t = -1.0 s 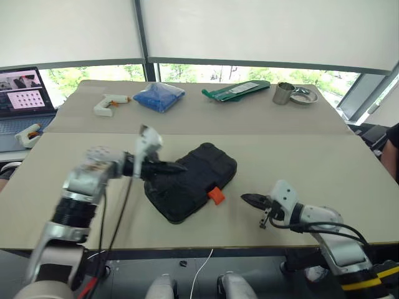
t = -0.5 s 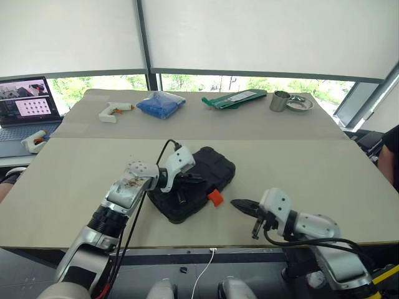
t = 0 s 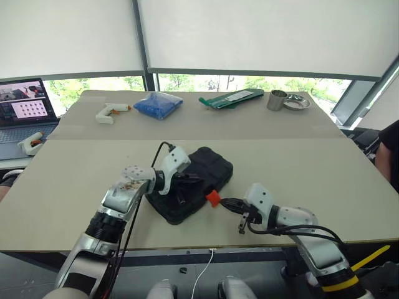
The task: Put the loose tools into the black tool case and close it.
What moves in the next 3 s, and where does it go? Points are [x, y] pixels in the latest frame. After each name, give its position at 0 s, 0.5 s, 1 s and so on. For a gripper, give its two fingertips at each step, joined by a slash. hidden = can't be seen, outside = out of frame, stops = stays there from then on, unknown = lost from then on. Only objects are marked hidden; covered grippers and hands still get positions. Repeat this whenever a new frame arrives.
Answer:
orange case latch: [213, 198] [211, 198] [209, 198] [205, 192] stops
left gripper: [203, 178]/[203, 181] [202, 178]/[201, 180] [200, 176]/[200, 179] [198, 174]/[198, 176] [200, 174]/[199, 177] [196, 176]/[195, 178] [194, 178]/[193, 180]
right gripper: [220, 200]/[219, 202] [215, 199]/[214, 201] [208, 202]/[208, 204] [209, 183]/[209, 186] [210, 186]/[209, 188] [206, 193]/[205, 195] [209, 203]/[208, 205]

